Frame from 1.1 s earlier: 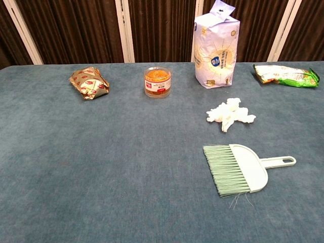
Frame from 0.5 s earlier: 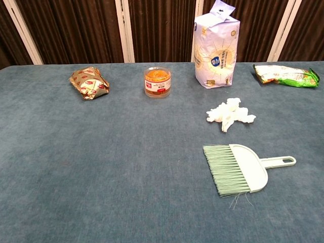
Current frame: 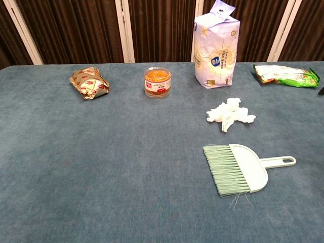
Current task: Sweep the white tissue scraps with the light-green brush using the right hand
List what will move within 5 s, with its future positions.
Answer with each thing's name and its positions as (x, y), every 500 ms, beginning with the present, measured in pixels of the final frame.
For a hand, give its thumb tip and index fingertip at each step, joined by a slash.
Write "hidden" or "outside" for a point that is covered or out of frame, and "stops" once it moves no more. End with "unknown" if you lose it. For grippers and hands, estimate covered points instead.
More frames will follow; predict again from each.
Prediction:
light-green hand brush: (241, 169) (241, 169) (241, 169) (242, 169) (242, 168) (242, 155) (230, 134) (219, 124) (260, 103) (292, 77) (278, 80)
white tissue scraps: (230, 114) (230, 114) (230, 114) (230, 114) (230, 114) (230, 114) (230, 114) (231, 114) (243, 106) (253, 102) (255, 102)
right five-fingered robot hand: (323, 136)/(318, 94) (290, 157)/(280, 134) (274, 168)/(263, 148) (278, 170)/(269, 153) (274, 173)/(270, 159) (275, 157)/(274, 145) (263, 130)/(261, 118) (249, 117)/(247, 106) (290, 95)/(289, 85) outside outside

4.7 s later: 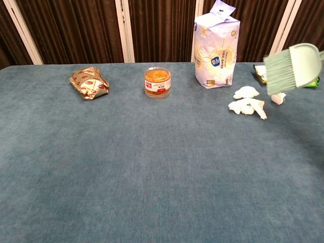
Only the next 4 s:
light-green hand brush: (297, 67) (265, 90) (265, 97) (305, 79) (310, 75) (265, 107) (211, 142) (212, 157) (214, 160)
white tissue scraps: (255, 102) (255, 102) (261, 101) (273, 101) (279, 101) (279, 102) hidden (279, 102) (279, 102)
right five-fingered robot hand: outside outside (294, 87)/(291, 76) (323, 77)/(320, 67) outside outside (246, 136)/(245, 123) (251, 145)/(229, 108) (308, 137)/(278, 91)

